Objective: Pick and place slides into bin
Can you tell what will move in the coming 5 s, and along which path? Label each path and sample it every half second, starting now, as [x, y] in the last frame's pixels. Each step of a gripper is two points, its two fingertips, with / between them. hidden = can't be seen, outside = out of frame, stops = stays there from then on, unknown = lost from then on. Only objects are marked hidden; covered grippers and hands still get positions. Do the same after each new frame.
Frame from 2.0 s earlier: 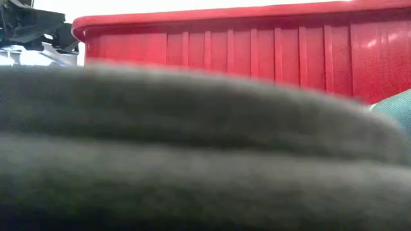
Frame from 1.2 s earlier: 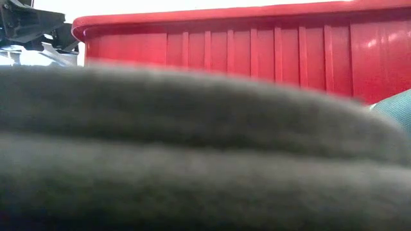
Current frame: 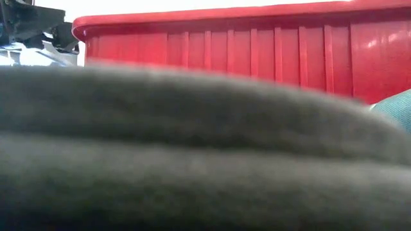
left gripper: [65, 15]/[78, 32] outside outside outside outside outside outside outside outside [73, 51]/[83, 49] [66, 73]/[81, 72]

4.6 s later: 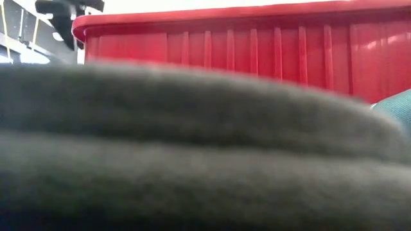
left gripper: [73, 51]/[83, 49] [65, 79]/[81, 78] [56, 107]/[78, 107] [55, 116]/[80, 116] outside outside outside outside outside outside outside

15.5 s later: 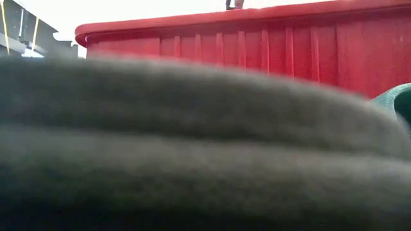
black slide sandal: [193, 157] [193, 157] [193, 157] [199, 156] [230, 149] [232, 153] [230, 137] hidden hidden hidden [256, 2]
right gripper: [229, 12]/[238, 12] outside outside [218, 66]/[225, 67] [192, 98]/[198, 100] [195, 116]/[202, 117] [178, 121]/[189, 124] outside outside outside outside

